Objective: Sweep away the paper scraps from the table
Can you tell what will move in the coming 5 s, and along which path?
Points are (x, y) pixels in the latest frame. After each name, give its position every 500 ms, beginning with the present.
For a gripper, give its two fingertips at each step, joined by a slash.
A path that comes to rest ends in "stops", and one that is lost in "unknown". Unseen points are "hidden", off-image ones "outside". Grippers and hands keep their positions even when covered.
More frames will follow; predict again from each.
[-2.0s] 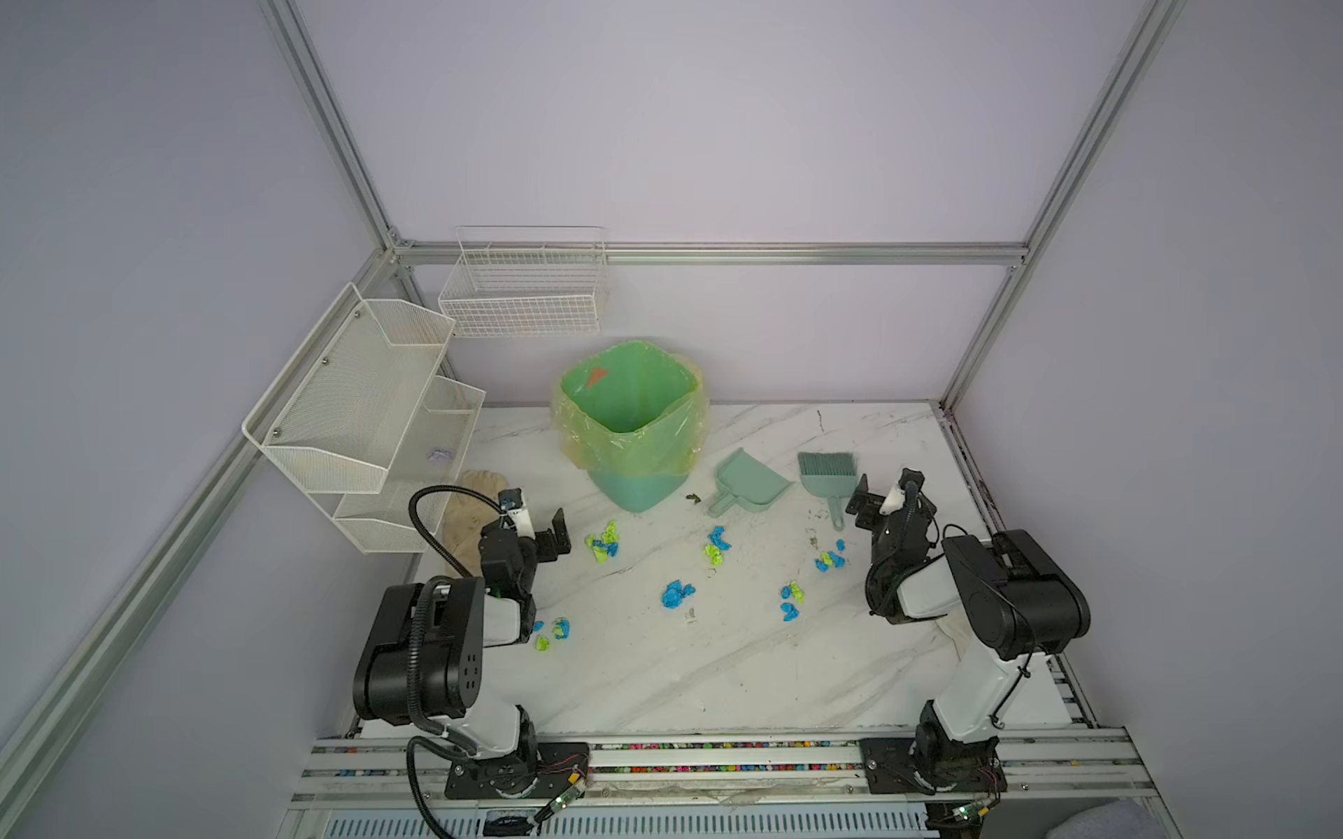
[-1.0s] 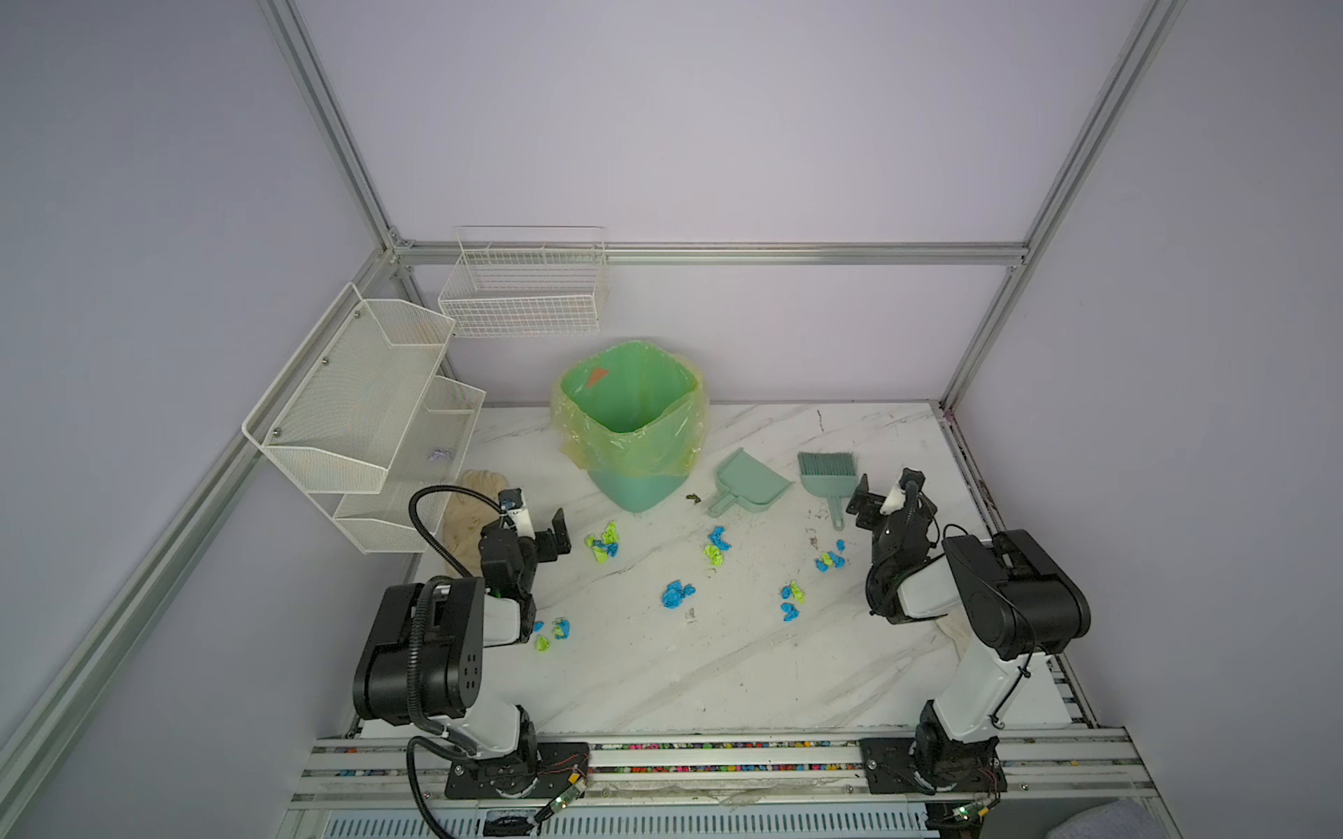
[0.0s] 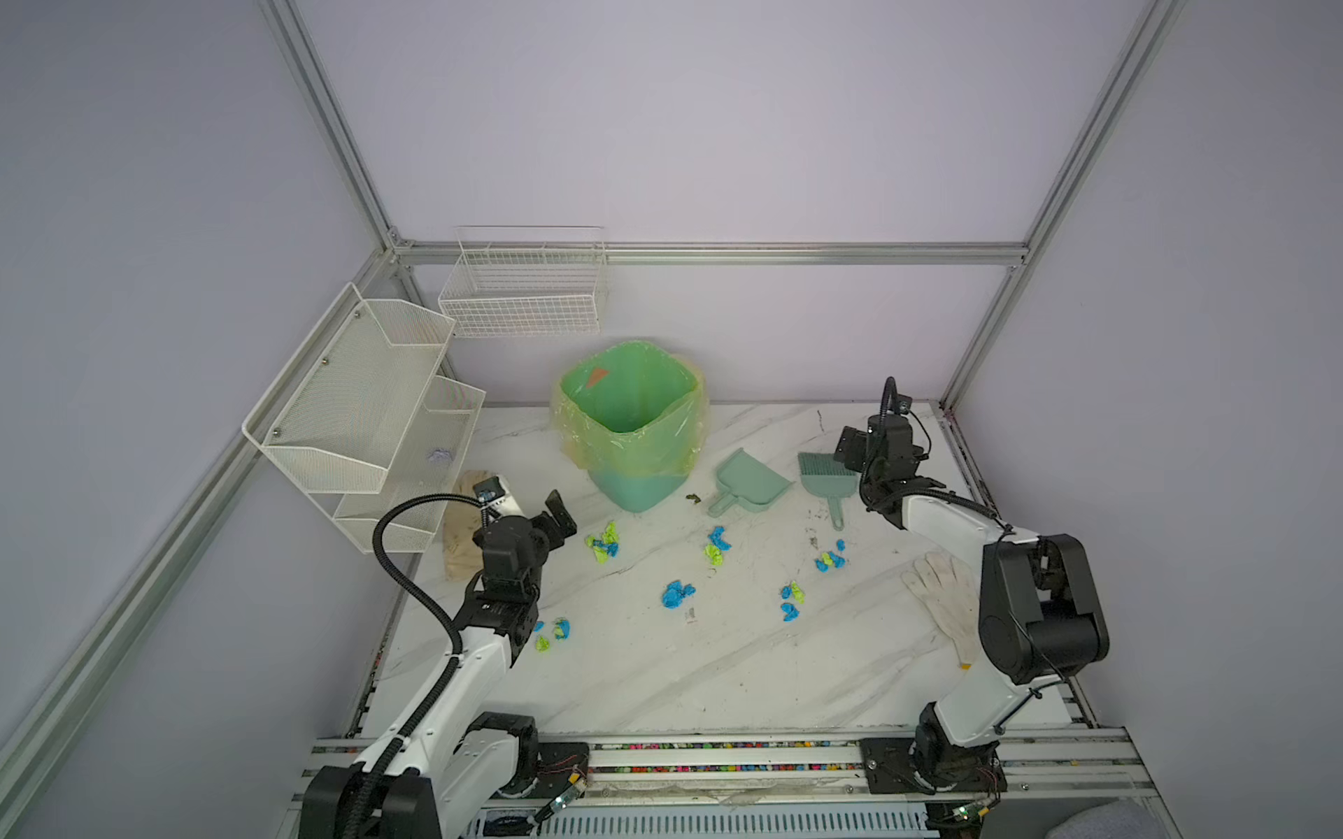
green hand brush: (829, 482) (829, 482) (829, 482) (829, 482) (829, 482) (829, 482) (829, 482) (831, 480) (834, 473) (837, 448) (842, 443)
robot's left gripper: (503, 514)/(554, 493) (566, 505)/(620, 500) (633, 531)/(686, 538) (663, 532)/(715, 542) (671, 531)/(723, 540) (671, 528)/(724, 537) (671, 528)/(723, 537) (671, 528)/(723, 537) (670, 531)/(723, 539) (680, 530)/(732, 538) (712, 509)/(763, 516)
robot's right gripper: (849, 433)/(898, 447) (830, 483)/(872, 491) (826, 501)/(853, 506) (828, 512)/(847, 515) (825, 517)/(842, 519) (824, 500)/(843, 502) (828, 507)/(847, 509) (830, 510)/(849, 512) (828, 509)/(838, 510) (835, 483)/(845, 485) (839, 488)/(849, 490)

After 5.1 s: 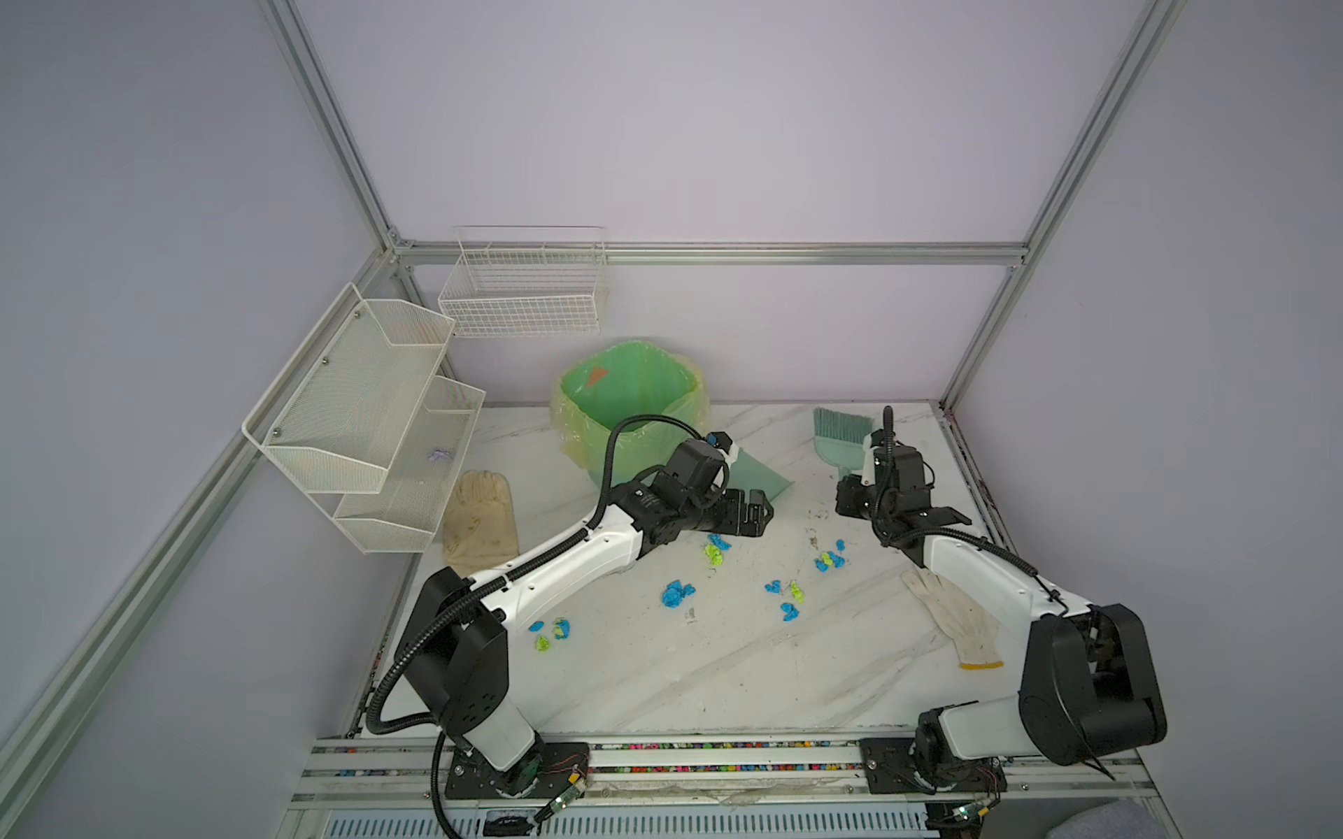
green hand brush: (844, 443) (844, 445) (841, 451) (831, 452) (821, 454) (815, 455) (787, 430) (767, 418) (769, 398) (783, 384) (786, 383)
robot's left gripper: (723, 508)/(772, 512) (762, 493)/(805, 492) (782, 478)/(813, 477) (795, 471)/(822, 468) (806, 469)/(819, 466) (812, 468)/(815, 467) (789, 441)/(792, 440) (769, 427)/(771, 426) (767, 409)/(770, 408) (782, 400)/(784, 399) (786, 397)/(788, 396)
robot's right gripper: (840, 486)/(851, 488) (843, 492)/(853, 494) (836, 500)/(845, 502) (829, 504)/(838, 506) (815, 507)/(824, 508) (813, 509)/(822, 510) (802, 501)/(817, 504) (784, 495)/(808, 507) (794, 474)/(806, 491) (797, 457)/(798, 472) (803, 446)/(800, 456)

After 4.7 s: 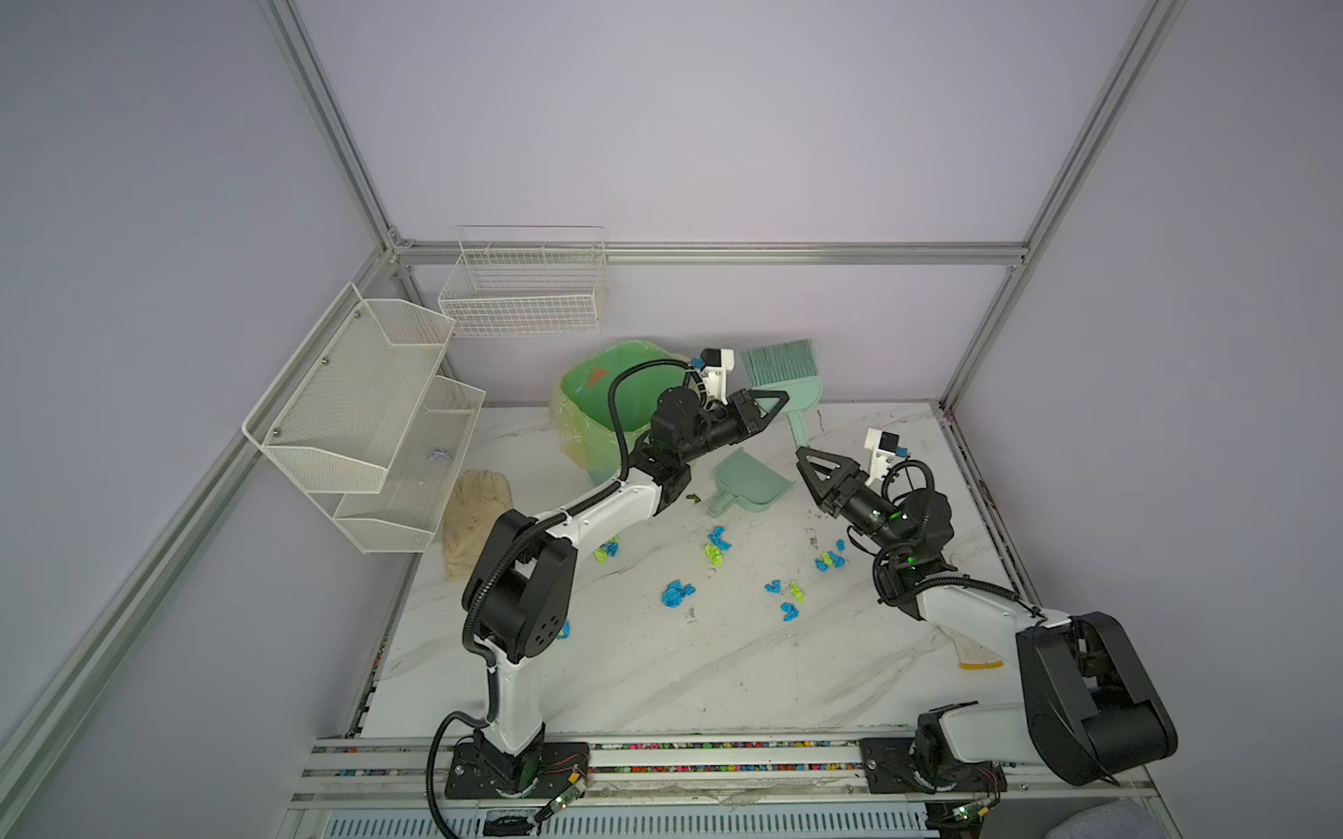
green hand brush: (787, 380) (785, 385) (783, 384) (786, 379) (806, 373) (821, 375) (823, 386) stops
robot's left gripper: (785, 397)/(787, 396) (785, 401)/(787, 400) (784, 401)/(786, 400) (783, 402)/(788, 399) (760, 427)/(784, 423) (728, 493)/(773, 499) (709, 512)/(755, 526) (694, 498)/(731, 506) (699, 504)/(726, 511) (701, 504)/(724, 510) (699, 493)/(721, 499)
robot's right gripper: (800, 451)/(799, 464) (801, 442)/(798, 450) (798, 442)/(795, 446) (800, 439)/(799, 441) (843, 429)/(842, 431) (842, 424)/(844, 426) (842, 439)/(844, 440) stops

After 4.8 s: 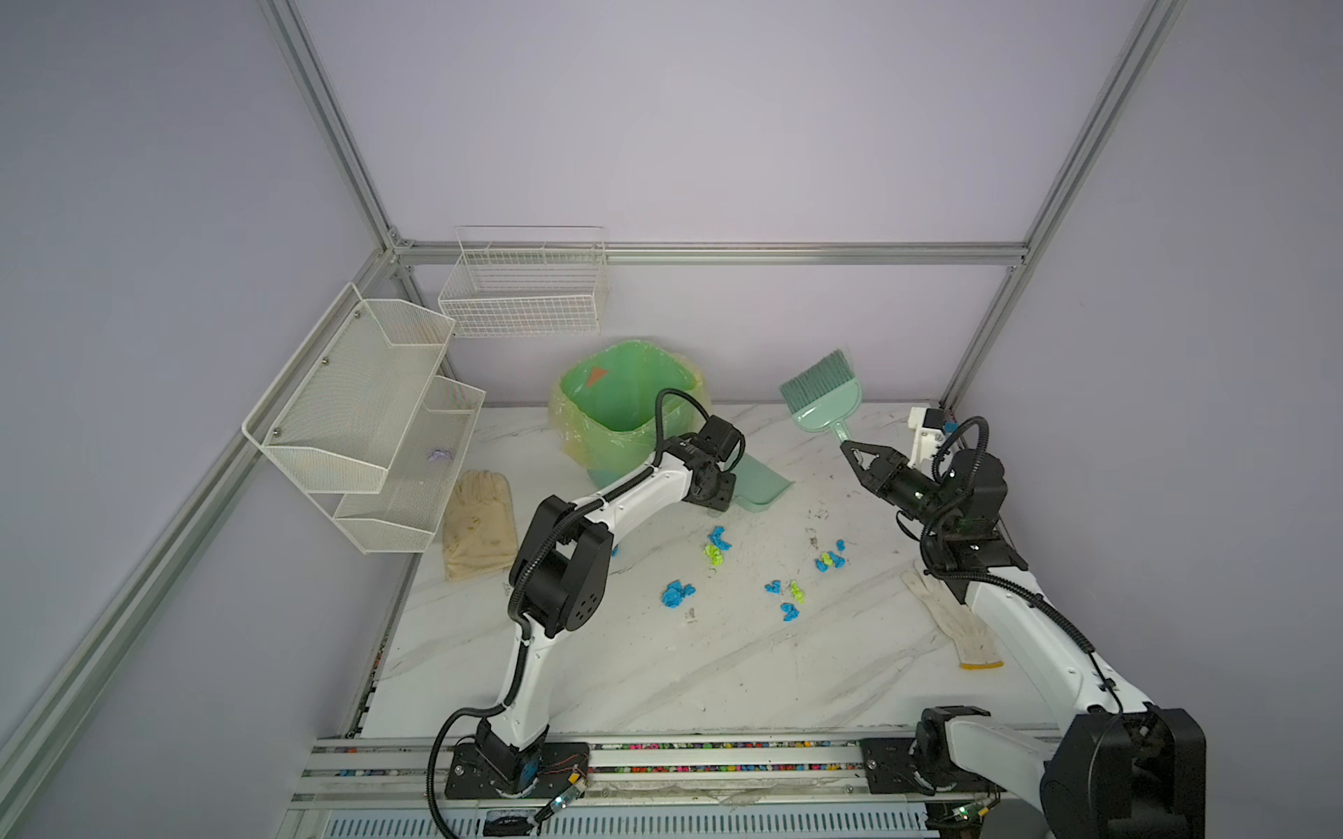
green hand brush: (823, 394) (824, 395) (825, 396) (825, 396) (827, 393) (833, 393) (852, 386) (876, 410) (889, 465) (895, 508) (888, 527)
green dustpan: (747, 482) (749, 484) (751, 485) (750, 483) (743, 478) (744, 476) (747, 466) (758, 486) (784, 509) (787, 518) (784, 534)
robot's left gripper: (700, 490)/(723, 496) (699, 502)/(720, 508) (708, 507)/(722, 512) (713, 518)/(720, 519) (717, 519)/(718, 519) (716, 519)/(717, 519) (720, 511)/(721, 511) (725, 530)/(726, 530) (740, 542)/(741, 543) (737, 546)/(738, 547) (730, 560)/(730, 561)
robot's right gripper: (844, 445)/(846, 447) (844, 446)/(846, 448) (845, 446)/(847, 448) (845, 446)/(847, 448) (848, 444)/(850, 446) (850, 449)/(852, 450) (868, 433)/(871, 435) (885, 446)/(890, 449) (893, 483)/(899, 485) (904, 515)/(910, 518) (895, 540)/(901, 542)

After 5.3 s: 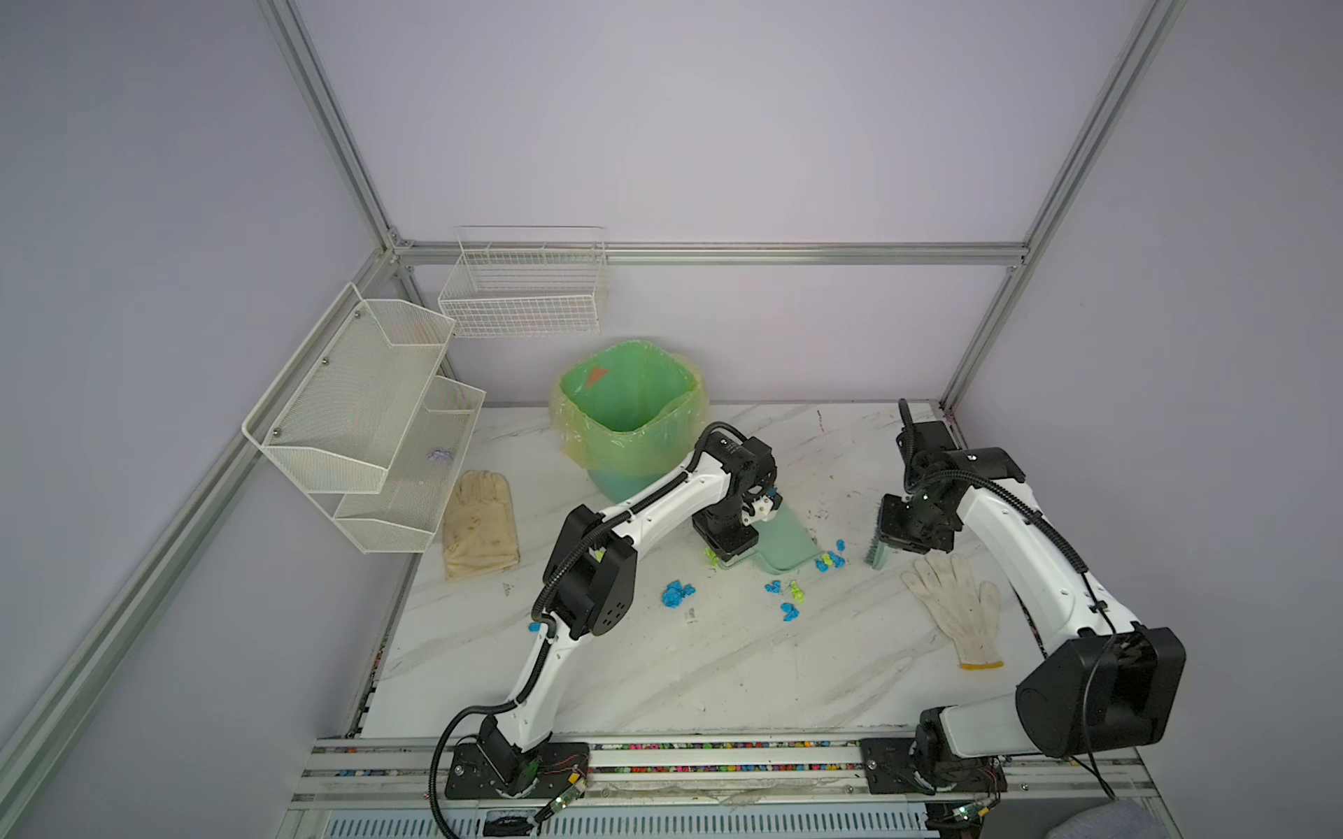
green hand brush: (881, 535) (860, 541) (858, 539) (854, 535) (844, 532) (810, 529) (834, 504) (861, 505) (832, 529) (801, 525) (813, 499)
green dustpan: (779, 539) (783, 547) (780, 554) (775, 560) (771, 565) (768, 568) (769, 567) (770, 566) (770, 564) (769, 562) (769, 551)
blue and green paper scraps: (831, 558) (831, 558) (830, 557) (825, 556) (818, 555) (782, 547) (771, 547) stops
robot's left gripper: (729, 559)/(729, 559) (730, 564)/(731, 565) (721, 573)/(721, 573) (722, 579)/(723, 579) (717, 591)/(717, 591) (717, 590)/(718, 591) (718, 589)/(719, 590) (718, 588)/(719, 588) (718, 587)/(719, 587) (719, 583)/(720, 584) (722, 573)/(722, 574)
robot's right gripper: (891, 543)/(898, 545) (868, 552)/(875, 553) (867, 551)/(874, 552) (863, 547)/(870, 548) (861, 543)/(867, 544) (822, 541)/(828, 542) (813, 525)/(818, 527) (878, 518)/(884, 519) (836, 540)/(842, 540) (812, 546)/(817, 546) (830, 519)/(836, 520)

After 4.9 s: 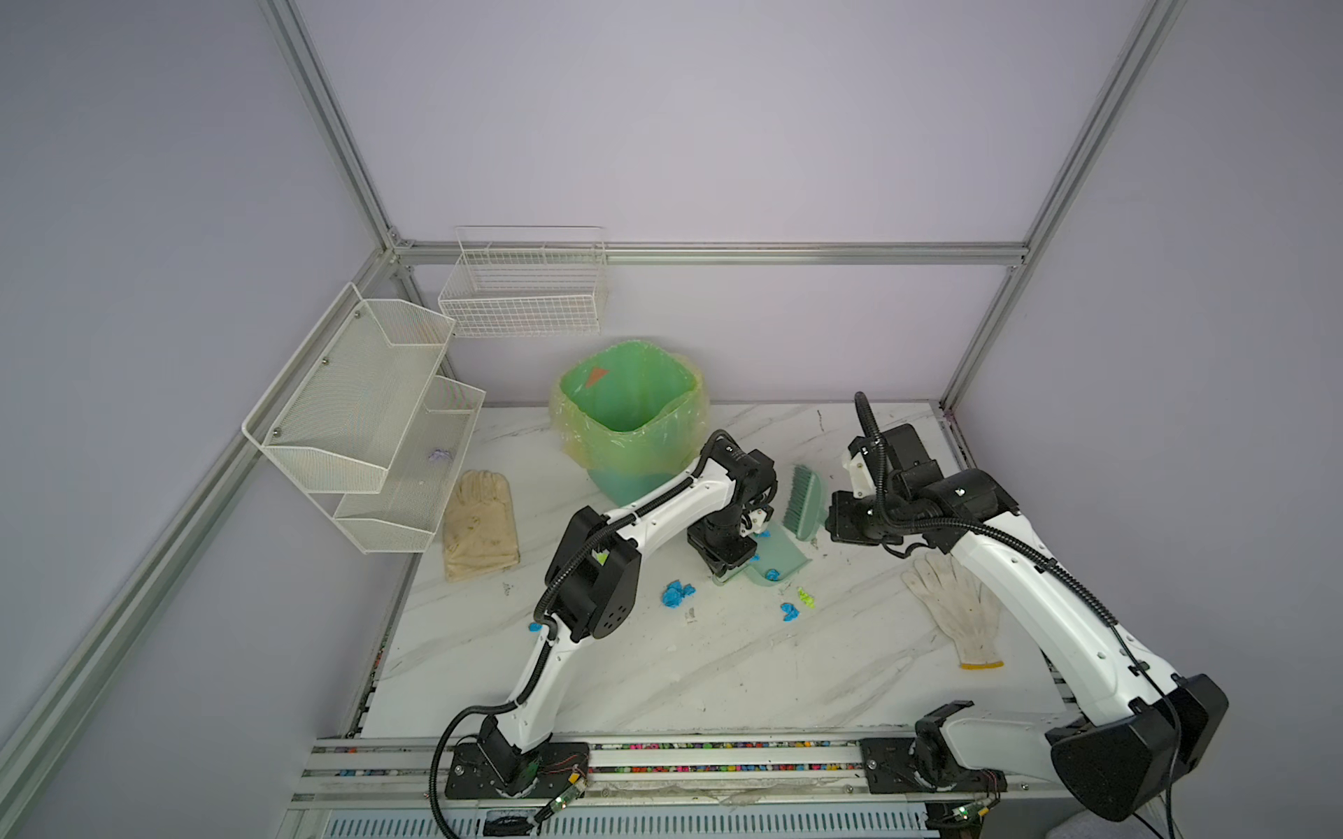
green hand brush: (810, 503) (830, 469) (853, 460) (868, 458) (877, 459) (876, 458) (873, 457) (869, 457) stops
green dustpan: (768, 554) (775, 532) (779, 518) (787, 495) (783, 459) (743, 402) (704, 371) (665, 371) (641, 367) (643, 357) (653, 350)
blue and green paper scraps: (764, 550) (770, 525) (775, 510) (782, 492) (778, 464) (736, 417) (696, 394) (660, 398) (636, 396) (637, 387) (646, 380)
robot's left gripper: (721, 575)/(721, 576) (729, 561)/(730, 562) (735, 548)/(736, 548) (743, 541)/(744, 542) (752, 508)/(754, 509) (736, 453)/(738, 454) (694, 431)/(695, 431) (680, 440)/(680, 440) (654, 424)/(654, 423) (657, 411)/(657, 410) (667, 412)/(667, 411)
robot's right gripper: (828, 525)/(834, 525) (845, 492)/(851, 494) (861, 482)/(867, 484) (878, 489)/(883, 492) (887, 487)/(893, 490) (886, 487)/(891, 489) (884, 487)/(890, 489) stops

